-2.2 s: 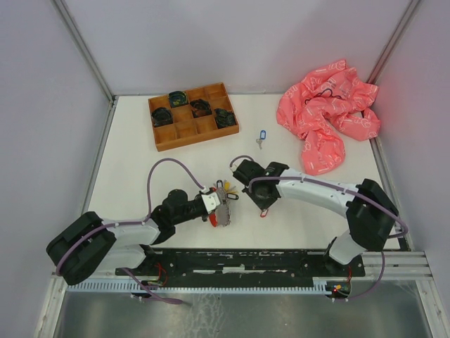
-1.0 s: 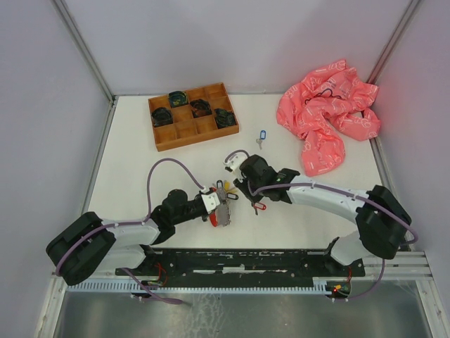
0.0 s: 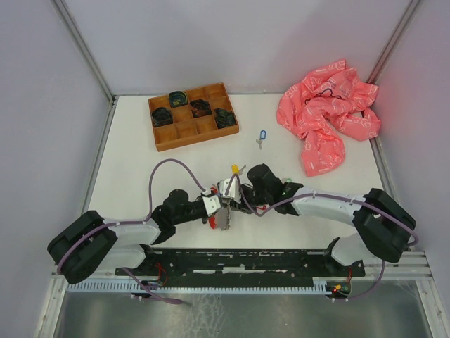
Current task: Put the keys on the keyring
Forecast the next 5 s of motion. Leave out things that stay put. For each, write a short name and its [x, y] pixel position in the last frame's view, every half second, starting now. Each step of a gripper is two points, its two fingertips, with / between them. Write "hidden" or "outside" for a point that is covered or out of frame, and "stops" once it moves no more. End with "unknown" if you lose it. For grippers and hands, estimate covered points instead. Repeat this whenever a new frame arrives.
robot's right gripper: [231, 209]/[232, 202] [229, 205]/[229, 202] [229, 205]/[229, 205] [231, 204]/[231, 204] [230, 203]/[230, 203] [231, 204]/[231, 204] [236, 203]/[238, 197] [253, 201]/[258, 196] [254, 199]/[258, 196] [252, 201]/[255, 199] [251, 201]/[253, 200]

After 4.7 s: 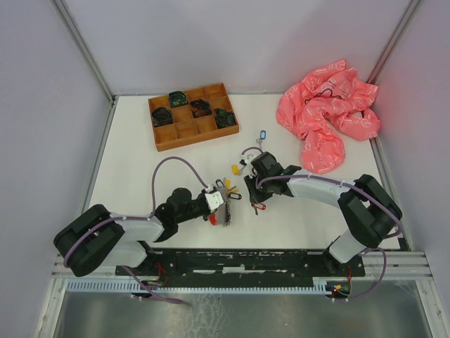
key with red tag: [259, 206] [259, 206] [259, 206] [259, 206] [257, 204] [251, 197] hidden hidden hidden hidden hidden
robot's right gripper: [251, 201]/[254, 199] [251, 202]/[253, 201] [252, 201]/[253, 201] [252, 201]/[252, 201] [253, 201]/[253, 201] [250, 194]/[250, 194] [245, 208]/[245, 208] [239, 210]/[239, 210] [236, 209]/[236, 209] stops

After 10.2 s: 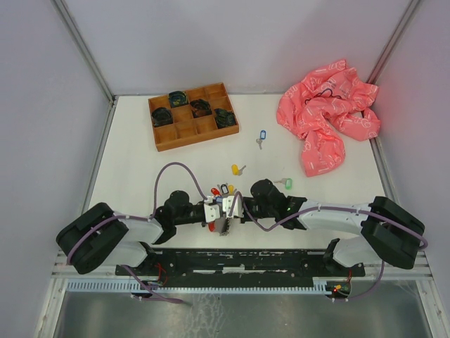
robot's left gripper: [229, 211]/[229, 211] [230, 211]/[230, 211] [230, 210]/[230, 210] [229, 210]/[229, 210] [229, 209]/[229, 209] [230, 207]/[231, 209] [231, 208]/[232, 211] [233, 208]/[234, 213] [231, 200]/[232, 206] [230, 200]/[232, 206] [233, 201]/[235, 206]
robot's right gripper: [232, 212]/[232, 212] [234, 211]/[234, 207] [235, 213]/[235, 209] [234, 215]/[234, 210] [234, 211]/[234, 211] [236, 210]/[236, 210] [236, 210]/[236, 210] [238, 209]/[238, 209] [233, 204]/[233, 204] stops

